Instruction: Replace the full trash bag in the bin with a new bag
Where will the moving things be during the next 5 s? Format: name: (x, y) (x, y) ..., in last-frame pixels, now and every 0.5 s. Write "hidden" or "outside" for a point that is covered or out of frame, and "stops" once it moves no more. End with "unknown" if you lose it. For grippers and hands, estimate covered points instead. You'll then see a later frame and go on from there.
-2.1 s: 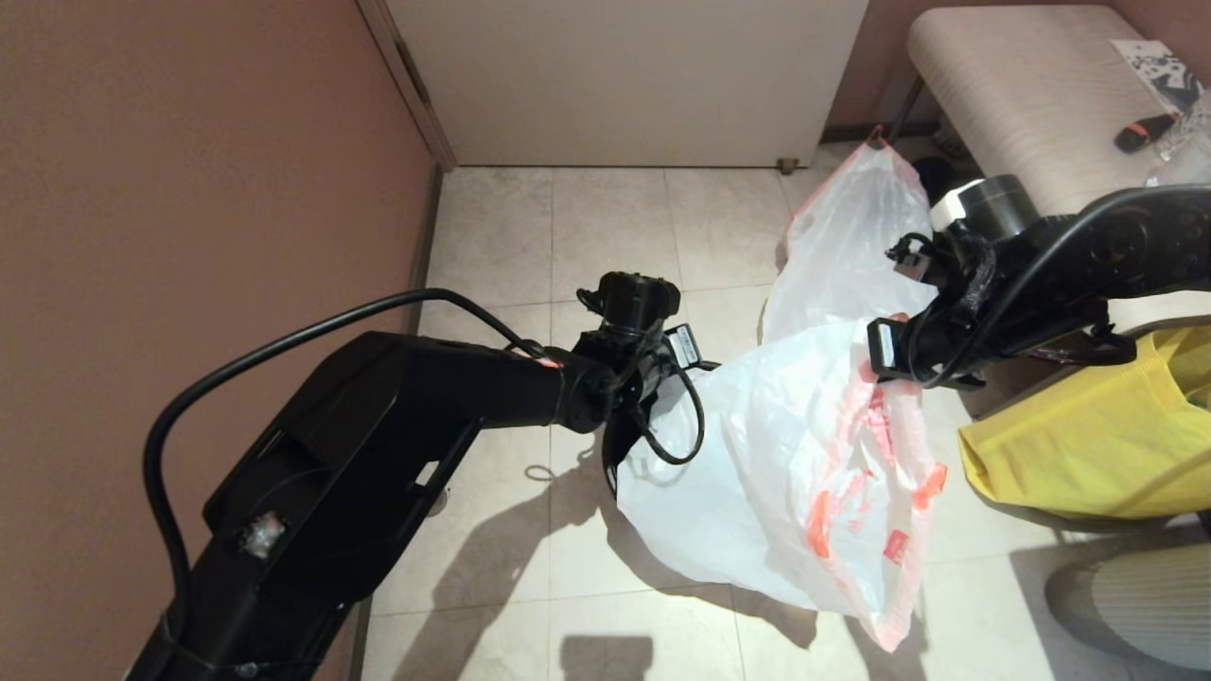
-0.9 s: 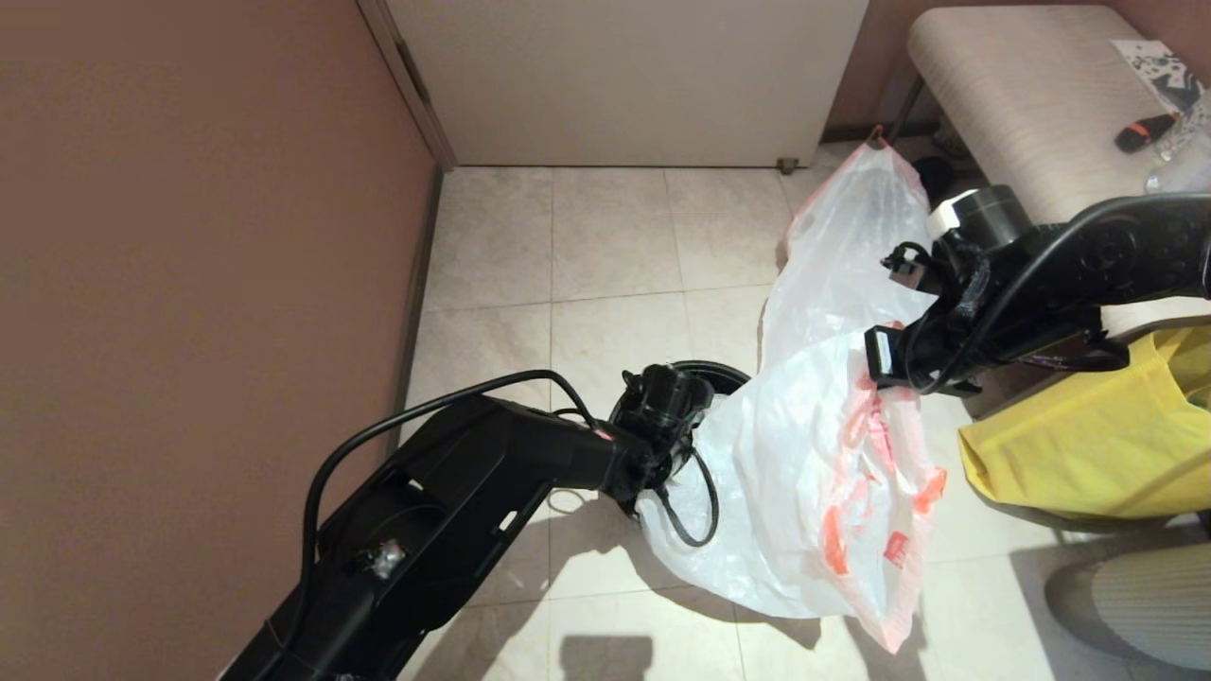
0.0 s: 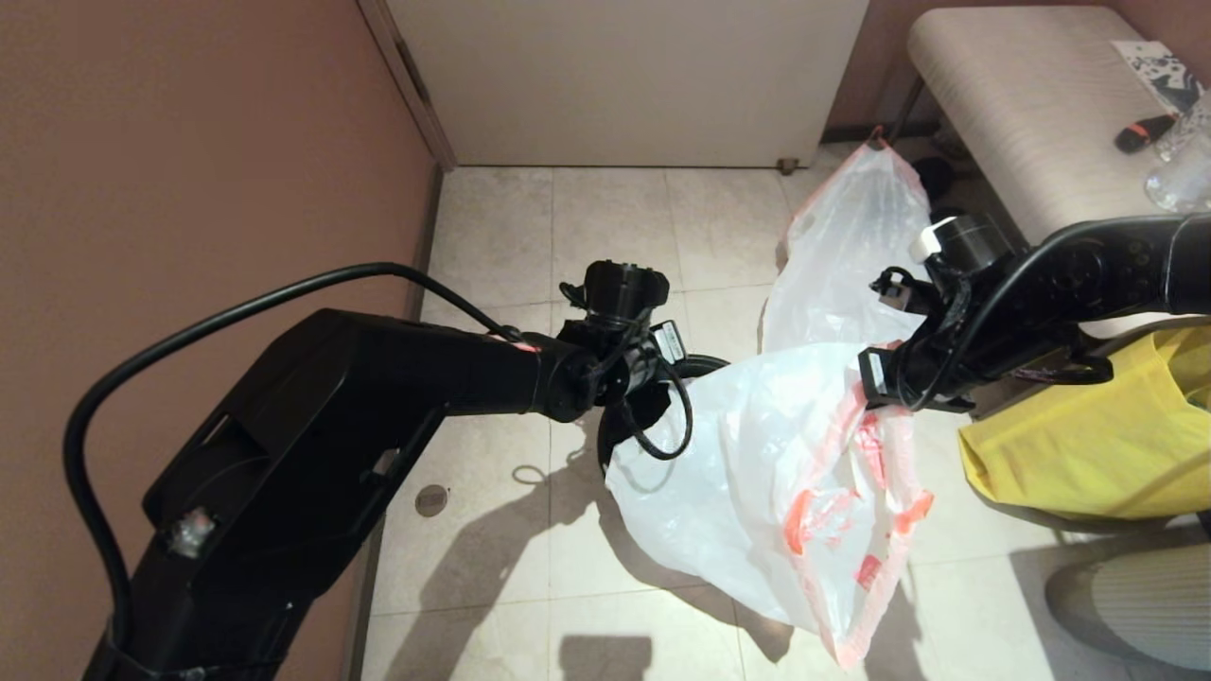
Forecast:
white plastic bag with red print: (774, 494) (765, 481) (756, 458) (746, 435) (746, 406) (753, 391) (744, 400) (737, 408) stops
robot's left gripper: (648, 348) (584, 367) (473, 463) (456, 509) (481, 536) (486, 544) (490, 545) (552, 437) (614, 429) (636, 465) (640, 461)
robot's right gripper: (877, 398) (859, 385) (825, 312) (790, 313) (777, 302) (783, 272) (743, 287) (734, 311) (744, 309) (745, 315) (742, 319)

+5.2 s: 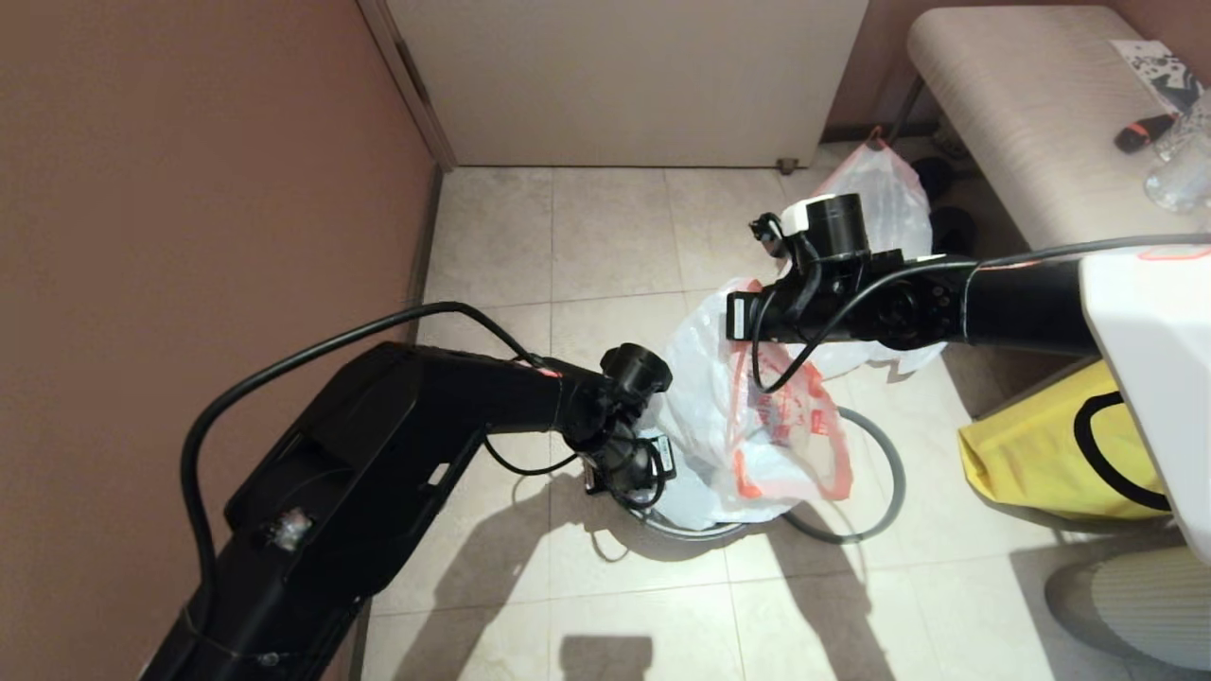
robot's left gripper: (639, 478) (641, 479) (641, 467) (619, 475) (576, 459) (550, 448) (531, 438) (524, 424) (565, 397) (627, 419) (664, 424)
robot's right gripper: (743, 316) (743, 313) (730, 342) (728, 348) (730, 355) (702, 380) (708, 355) (776, 332) (874, 400) (892, 421) (889, 451)

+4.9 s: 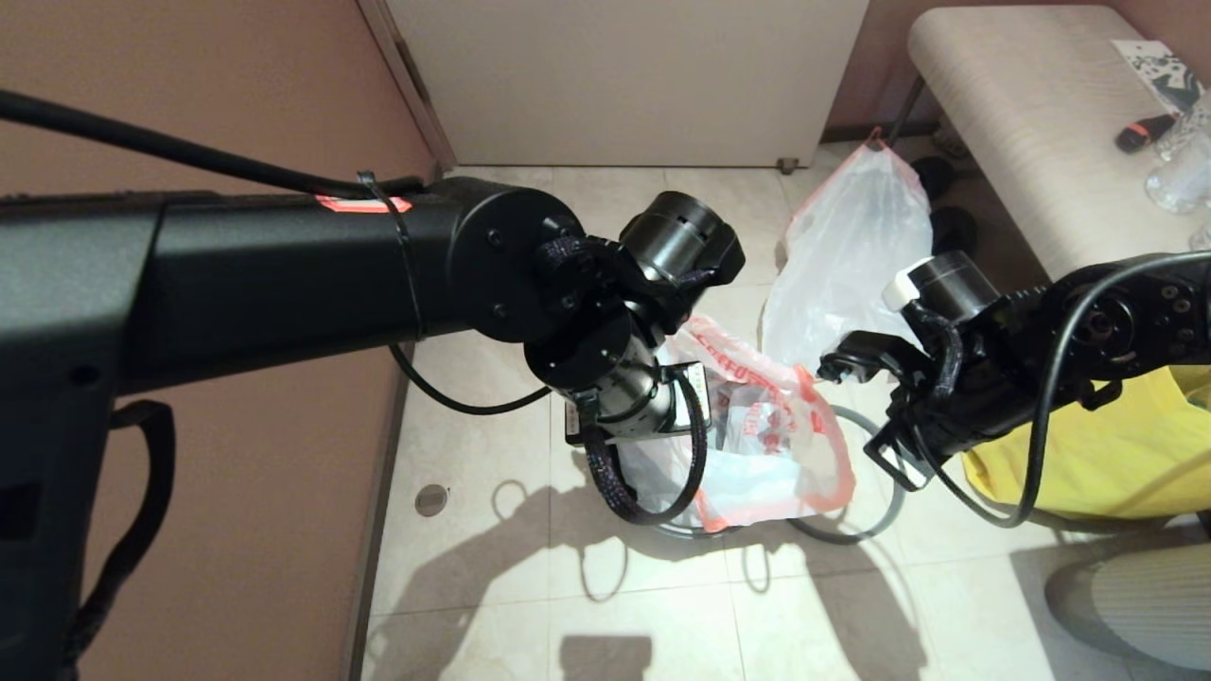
white plastic bag with red print: (730, 426) (730, 427) (730, 429) (728, 432) (715, 437) (706, 437) (701, 444) (697, 449) (696, 453) stops
robot's left gripper: (650, 420) (697, 402) (673, 397) (645, 389) (599, 393) (577, 400) (573, 436) (569, 456) (559, 470) (555, 482) (554, 487)
robot's right gripper: (893, 441) (846, 453) (845, 456) (834, 457) (827, 466) (827, 480) (819, 496) (796, 465) (805, 453) (816, 476) (820, 486)

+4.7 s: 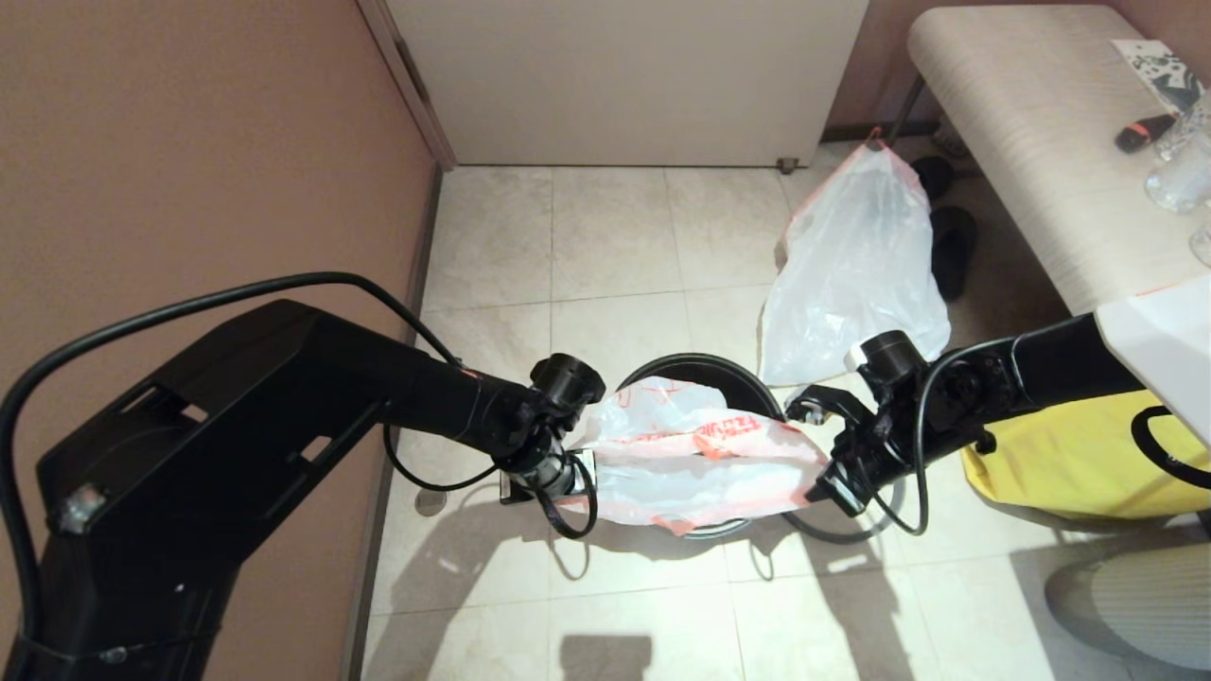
robot's left gripper: (554, 485) (555, 489) (556, 494) (549, 499) (540, 491) (562, 460) (569, 454) stops
robot's right gripper: (824, 486) (814, 485) (799, 463) (807, 490) (801, 471) (802, 463) (805, 452) (816, 430) (832, 424) (835, 426) (815, 425)

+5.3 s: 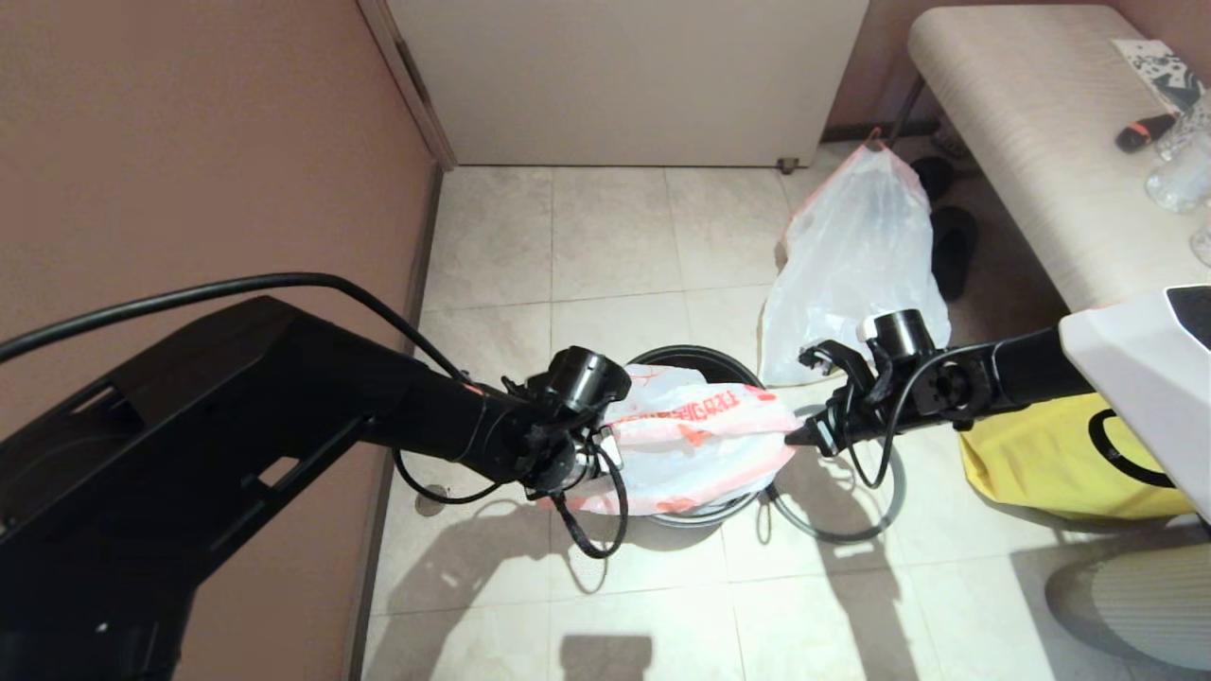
robot's left gripper: (576, 461) (561, 478) (538, 492) (528, 478) (536, 483) (535, 456) (550, 440) (545, 482) (526, 487) (538, 500) (522, 529)
robot's right gripper: (812, 427) (809, 428) (810, 427) (806, 430) (808, 428) (804, 424) (831, 428) (848, 455) (824, 469) (818, 468) (834, 476)

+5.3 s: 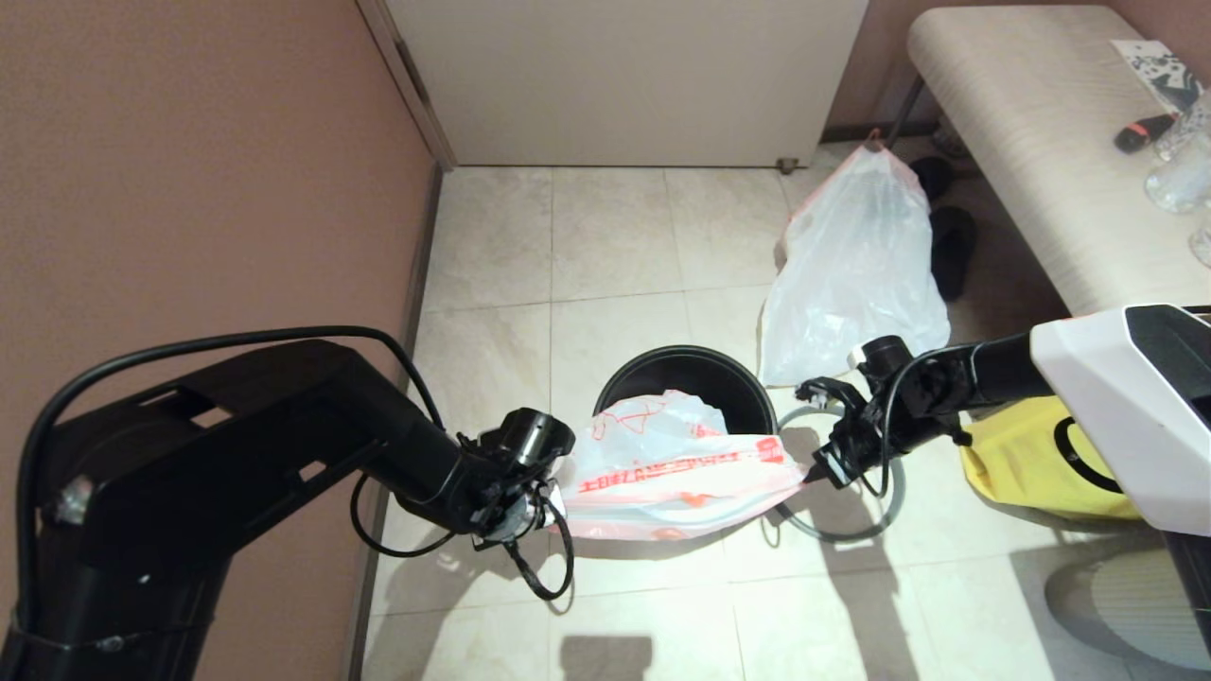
white plastic bag with red print: (672, 471) (674, 441) (674, 425) (676, 415) (677, 411) (677, 409) (680, 408) (684, 408) stops
round black trash bin: (683, 437) (681, 419) (681, 411) stops
robot's left gripper: (516, 514) (530, 463) (539, 435) (545, 413) (557, 396) (565, 401) (554, 410) (552, 404) (532, 423) (547, 437) (600, 458)
robot's right gripper: (824, 469) (805, 440) (803, 424) (801, 402) (799, 389) (799, 380) (810, 364) (820, 371) (849, 385) (851, 374) (838, 344)

